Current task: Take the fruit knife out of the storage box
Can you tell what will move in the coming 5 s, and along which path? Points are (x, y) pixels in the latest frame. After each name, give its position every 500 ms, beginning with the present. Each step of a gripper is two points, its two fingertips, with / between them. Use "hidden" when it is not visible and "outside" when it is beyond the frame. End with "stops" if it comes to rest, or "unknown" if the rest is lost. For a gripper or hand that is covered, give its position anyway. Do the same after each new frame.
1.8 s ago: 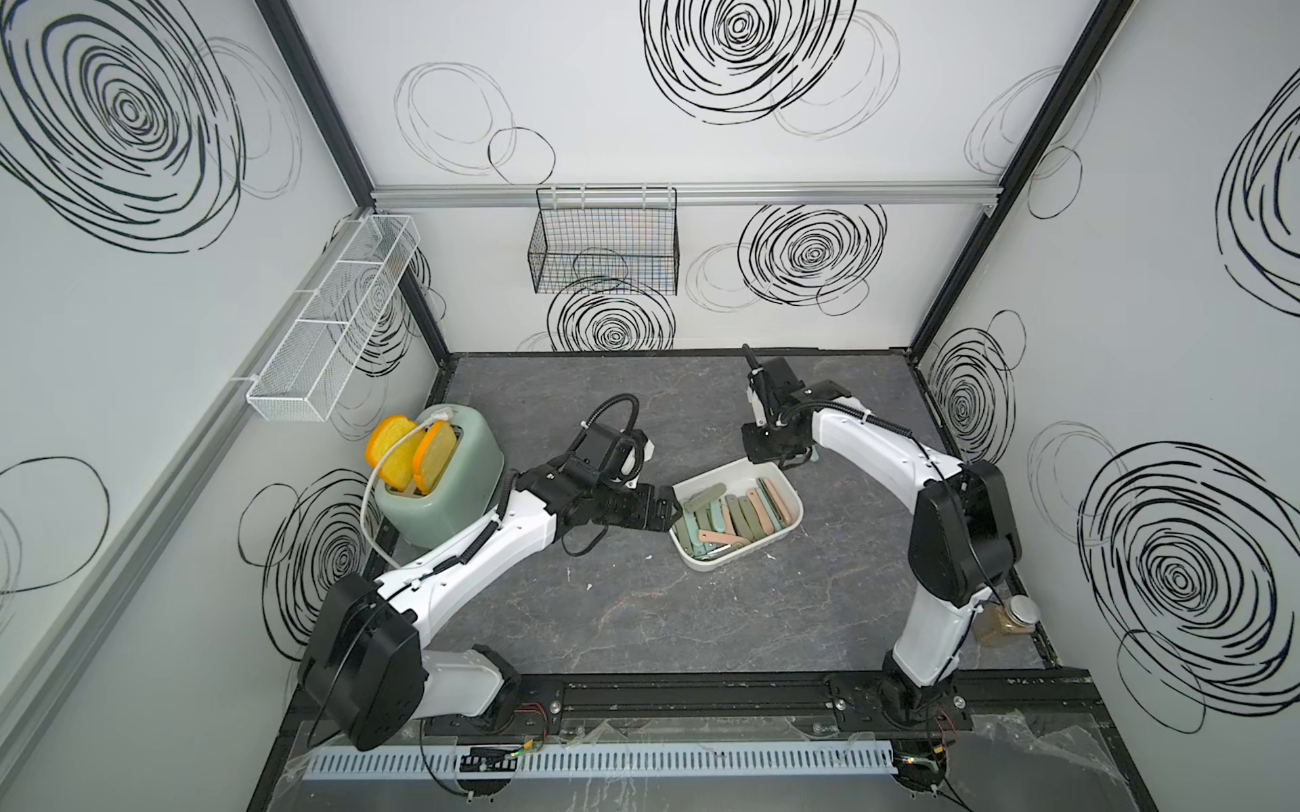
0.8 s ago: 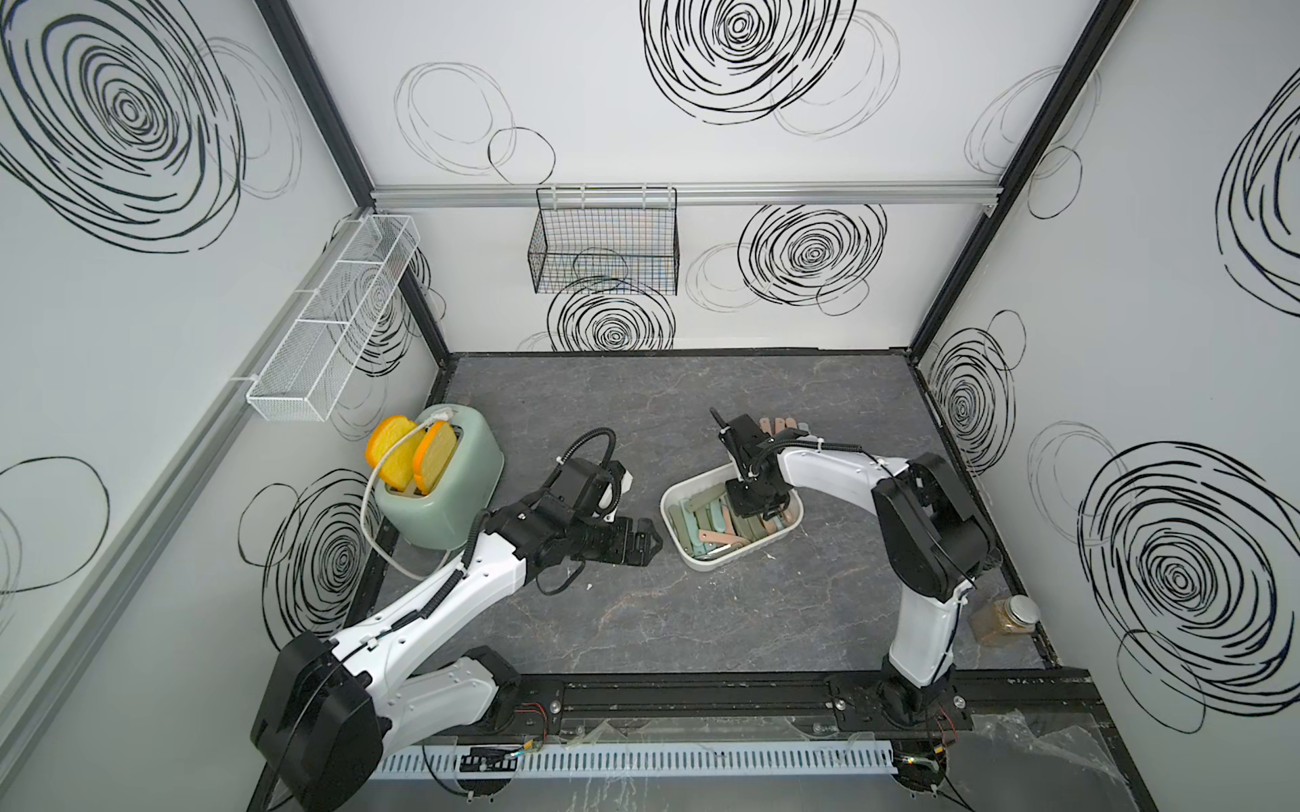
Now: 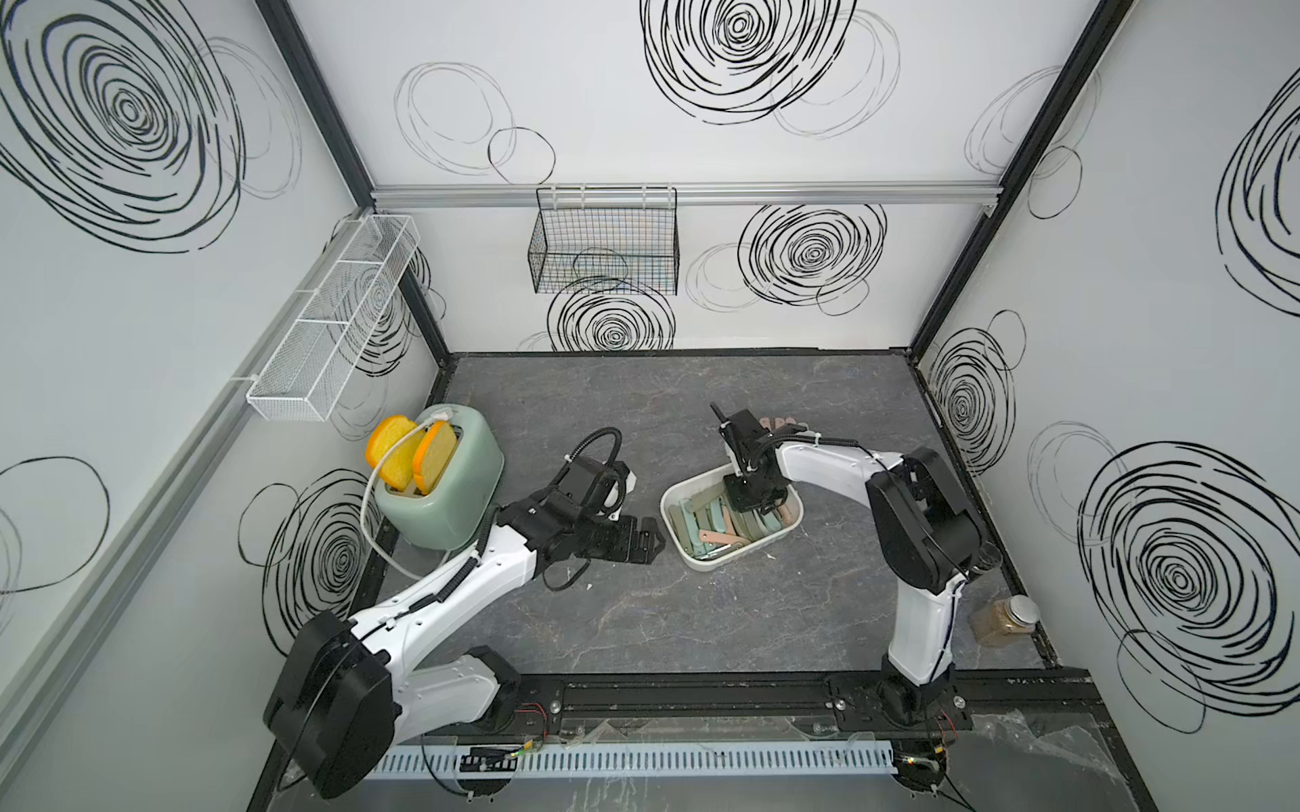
olive fruit knife: (752, 518) (754, 507) (757, 487) (754, 443) (754, 434) (752, 435) (752, 435) hidden hidden hidden hidden
left gripper: (664, 534)/(658, 554) (670, 521)/(664, 541) (678, 506)/(674, 526) (688, 488)/(684, 509) (695, 474)/(689, 494) (698, 472)/(692, 492) (695, 475)/(690, 495) (684, 490)/(679, 510) (668, 514)/(662, 535) (658, 528)/(652, 548) (656, 529)/(650, 549)
right gripper: (747, 518)/(760, 514) (749, 499)/(761, 495) (752, 479)/(765, 475) (747, 435)/(760, 433) (747, 426)/(760, 424) (746, 428)/(760, 428) (745, 425)/(761, 425) (745, 445)/(762, 444) (745, 492)/(762, 489) (744, 515)/(760, 511) (743, 515)/(757, 510)

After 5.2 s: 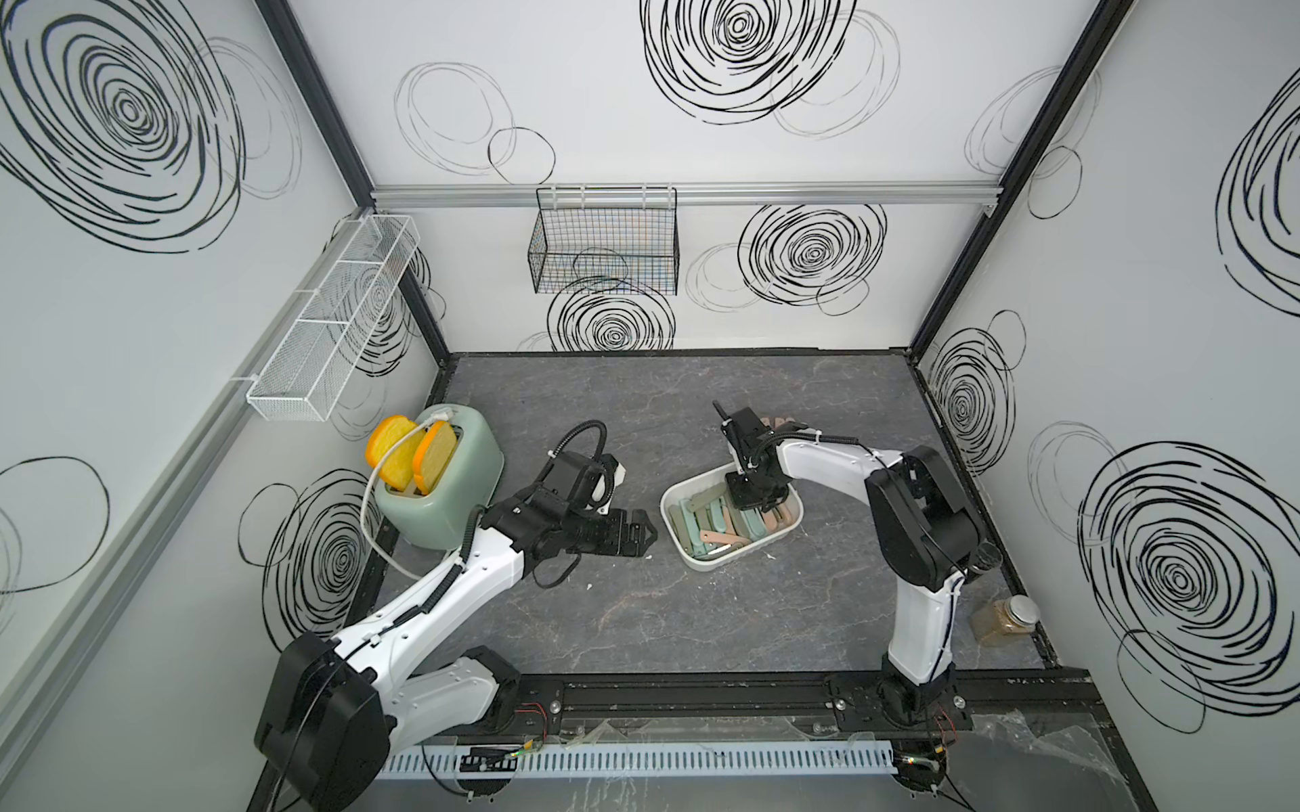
mint fruit knife: (750, 516) (754, 499) (765, 492) (795, 493) (817, 494) stops
left gripper: (656, 528)/(650, 548) (660, 520)/(654, 540) (672, 507)/(666, 527) (696, 497)/(690, 517) (713, 489)/(707, 510) (713, 491)/(707, 511) (708, 496)/(702, 517) (697, 508)/(691, 529) (678, 523)/(672, 543) (665, 525)/(659, 545) (666, 521)/(660, 542)
right gripper: (743, 514)/(756, 510) (745, 493)/(758, 489) (759, 485)/(772, 482) (789, 486)/(801, 484) (811, 488)/(823, 486) (812, 490)/(827, 488) (812, 485)/(829, 483) (794, 485)/(810, 482) (758, 503)/(774, 497) (752, 512)/(766, 506) (750, 506)/(762, 502)

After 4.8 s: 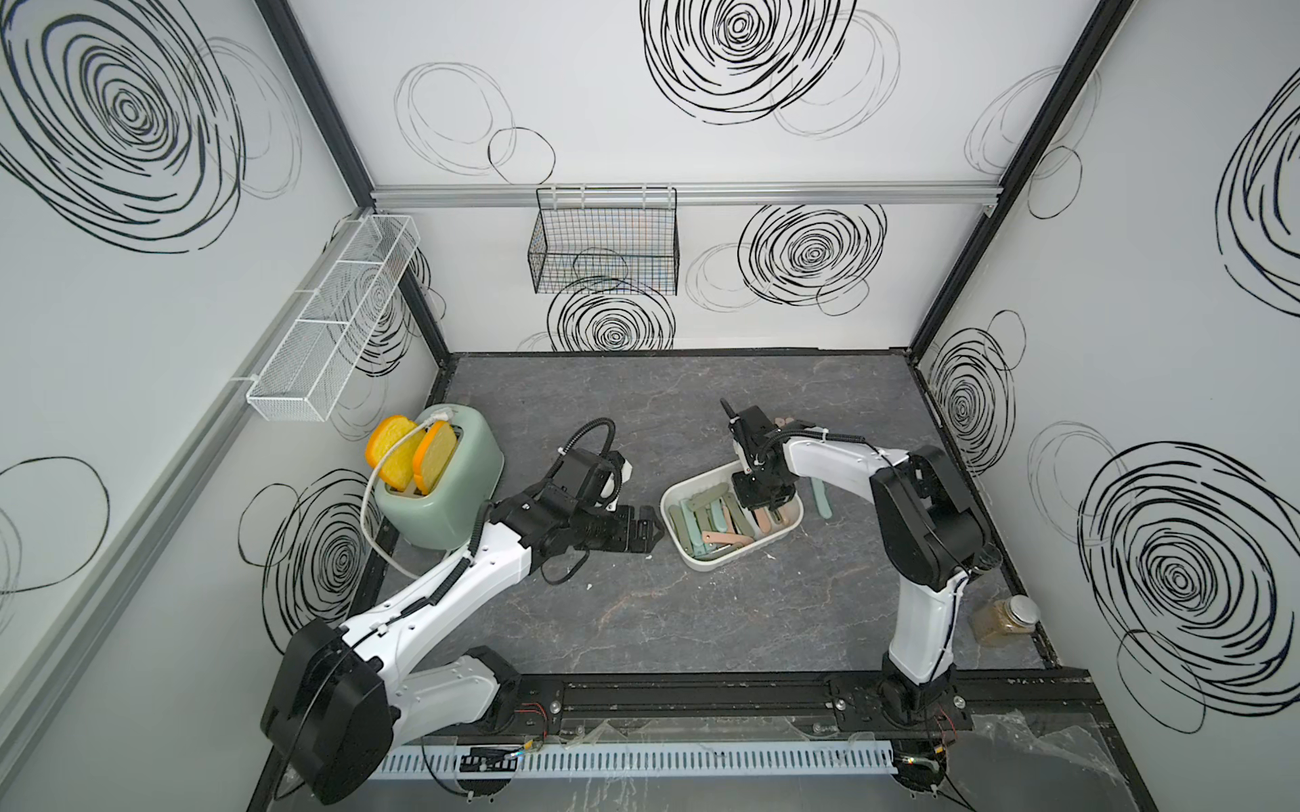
pink fruit knife: (760, 514) (756, 502) (765, 487) (794, 467) (812, 482) (808, 494) stops
left gripper: (664, 524)/(658, 544) (668, 519)/(662, 539) (674, 515)/(668, 535) (691, 507)/(685, 527) (714, 512)/(706, 532) (719, 514)/(711, 534) (713, 507)/(706, 527) (697, 509)/(691, 530) (680, 514)/(674, 534) (666, 518)/(660, 538) (666, 520)/(660, 540)
right gripper: (752, 512)/(764, 507) (748, 500)/(760, 496) (758, 483)/(770, 479) (788, 463)/(800, 460) (806, 478)/(818, 476) (802, 490)/(814, 488) (799, 488)/(814, 486) (782, 492)/(798, 488) (762, 497)/(778, 492) (745, 503)/(762, 497) (745, 511)/(761, 505)

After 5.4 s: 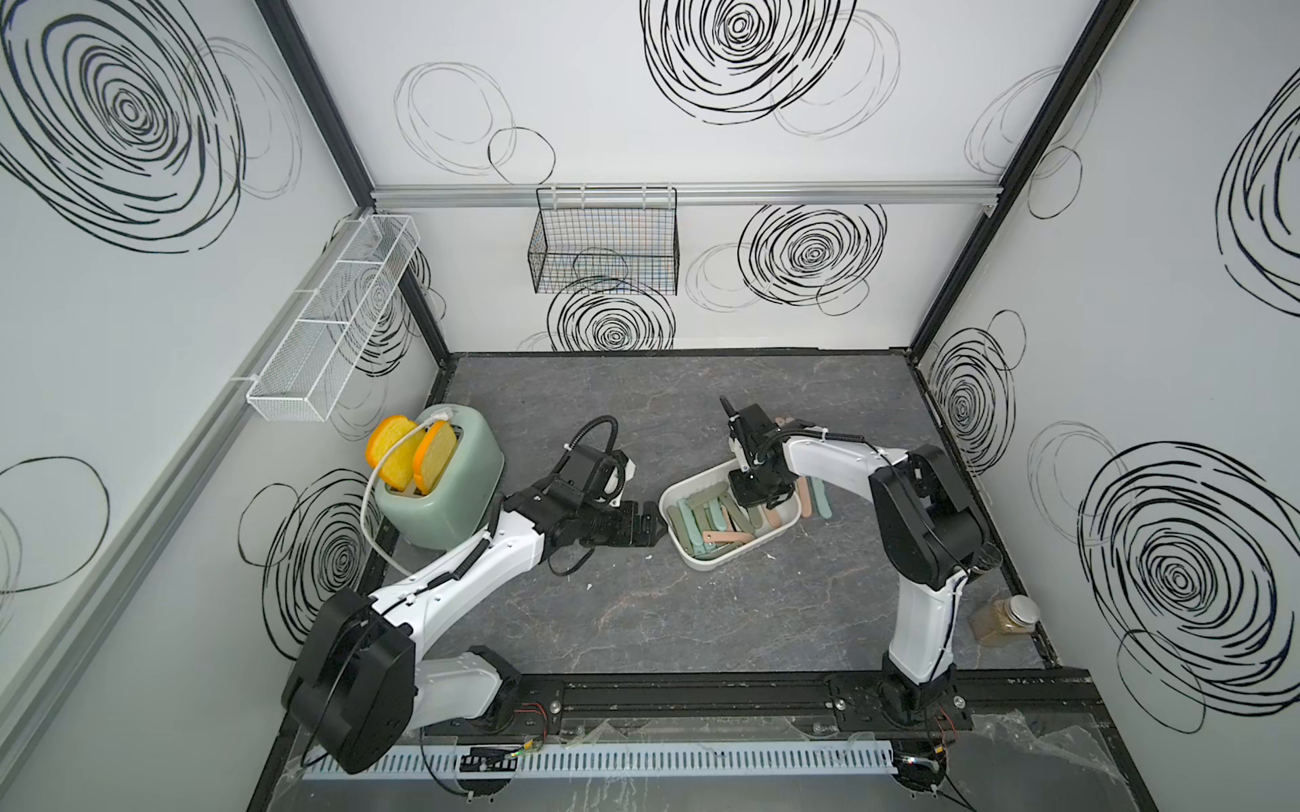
olive fruit knife: (752, 510) (747, 493) (775, 492) (803, 491) (795, 499) stops
left gripper: (666, 520)/(660, 540) (668, 514)/(662, 534) (680, 514)/(674, 534) (692, 514)/(686, 534) (695, 514)/(689, 534) (693, 513)/(687, 533) (690, 512)/(684, 532) (683, 514)/(677, 534) (665, 518)/(659, 538) (654, 522)/(648, 542) (652, 522)/(646, 542)
right gripper: (745, 510)/(758, 503) (739, 493)/(752, 487) (768, 492)/(780, 488) (797, 491)/(809, 489) (789, 498)/(802, 496) (784, 496)/(798, 494) (780, 491)/(797, 489) (757, 488)/(773, 484) (741, 502)/(757, 496) (735, 511)/(751, 503) (733, 505)/(745, 499)

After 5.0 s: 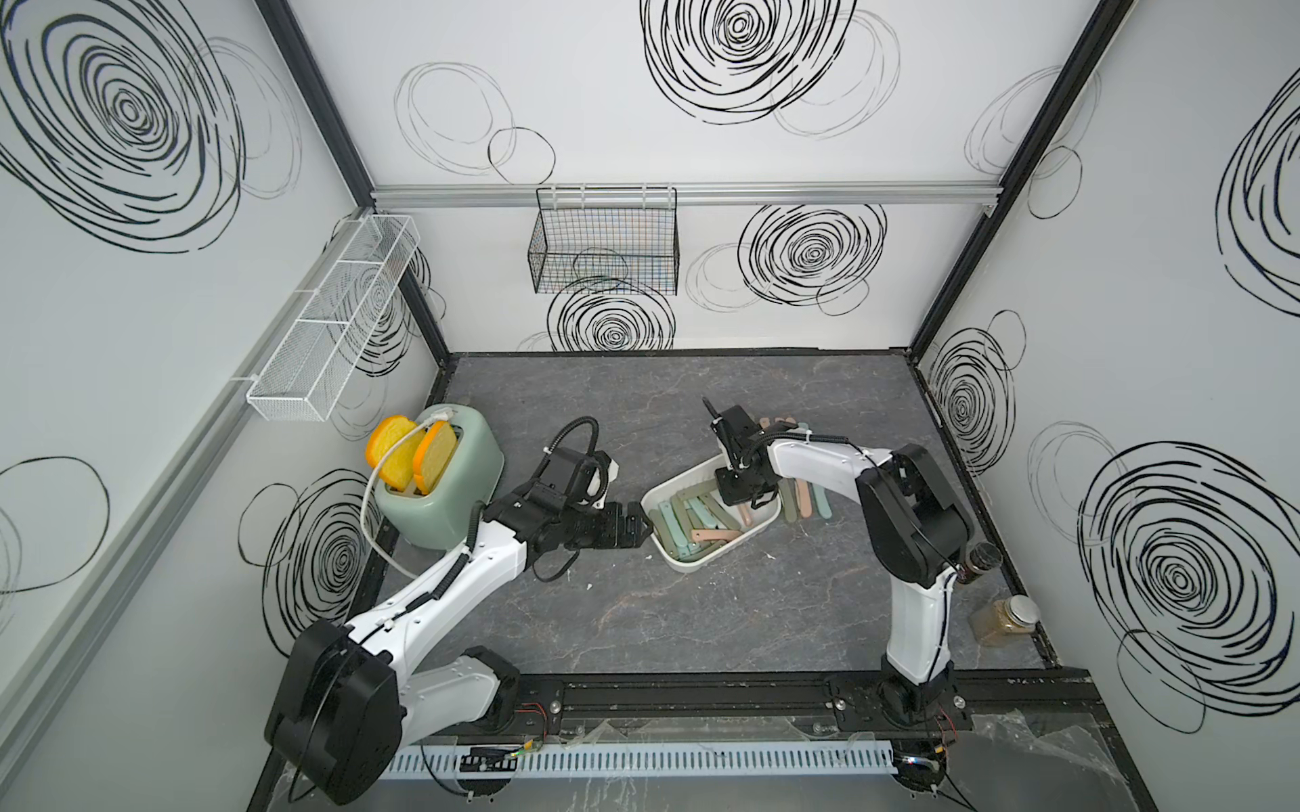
pink fruit knife: (741, 505) (741, 483) (792, 487) (782, 499) (770, 499) stops
left gripper: (652, 522)/(646, 542) (664, 505)/(658, 526) (717, 505)/(711, 526) (717, 518)/(709, 538) (714, 521)/(706, 541) (710, 522)/(703, 542) (708, 524)/(700, 544) (695, 525)/(688, 546) (659, 524)/(653, 544) (648, 528)/(644, 548) (648, 525)/(644, 545)
right gripper: (733, 505)/(745, 499) (733, 483)/(745, 479) (784, 487)/(796, 485) (774, 497)/(786, 495) (764, 497)/(776, 495) (765, 499)/(777, 497) (765, 492)/(781, 492) (759, 481)/(775, 480) (718, 503)/(734, 494) (699, 521)/(715, 511) (701, 517)/(711, 509)

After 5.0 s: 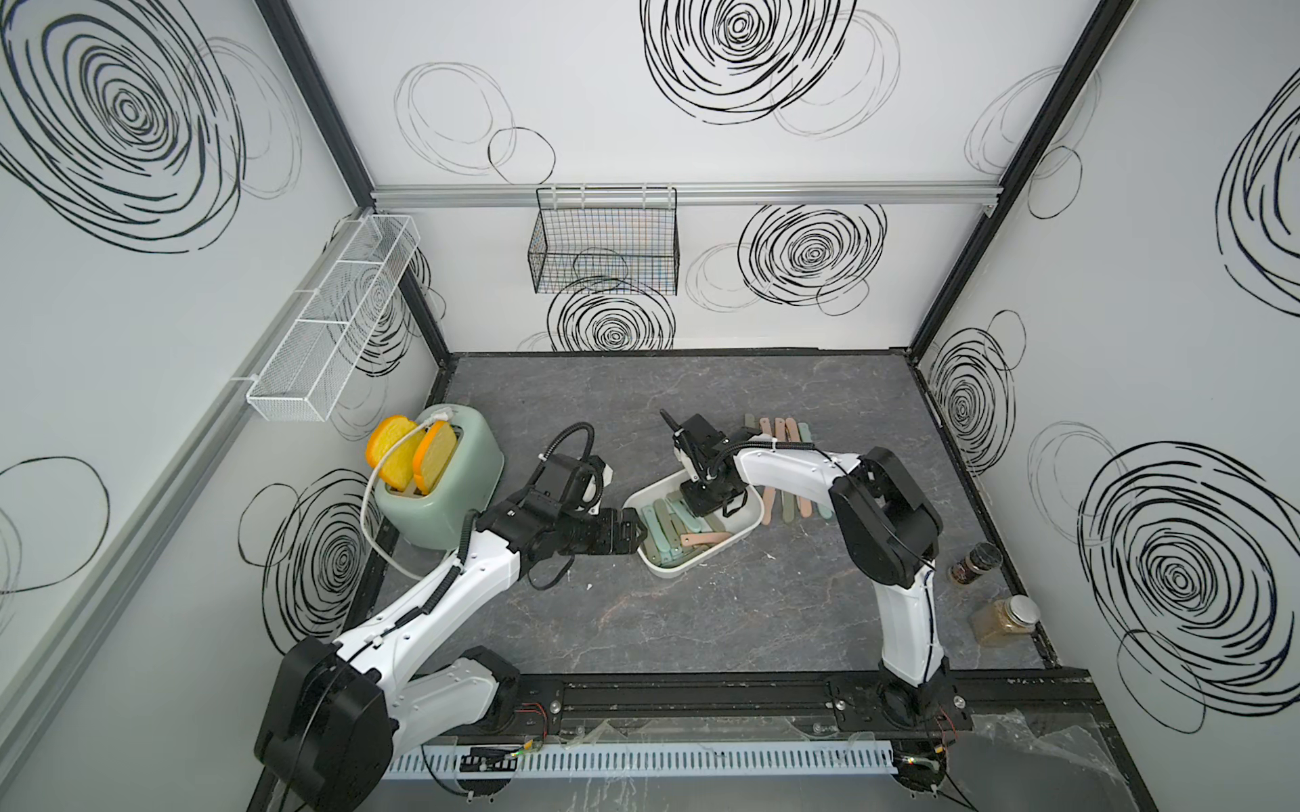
olive fruit knife: (709, 516) (713, 509) (718, 497) (726, 453) (733, 435) stops
left gripper: (648, 526)/(644, 546) (656, 517)/(651, 537) (664, 505)/(660, 526) (681, 474)/(677, 494) (693, 455)/(689, 475) (692, 457)/(688, 478) (687, 462)/(683, 482) (674, 475)/(670, 495) (660, 504)/(654, 525) (649, 524)/(643, 544) (646, 525)/(641, 545)
right gripper: (701, 518)/(711, 510) (703, 510)/(714, 502) (706, 497)/(718, 490) (716, 450)/(729, 446) (727, 429)/(739, 427) (725, 432)/(738, 430) (723, 426)/(739, 426) (716, 433)/(733, 430) (697, 483)/(712, 475) (684, 517)/(698, 507) (683, 521)/(696, 512)

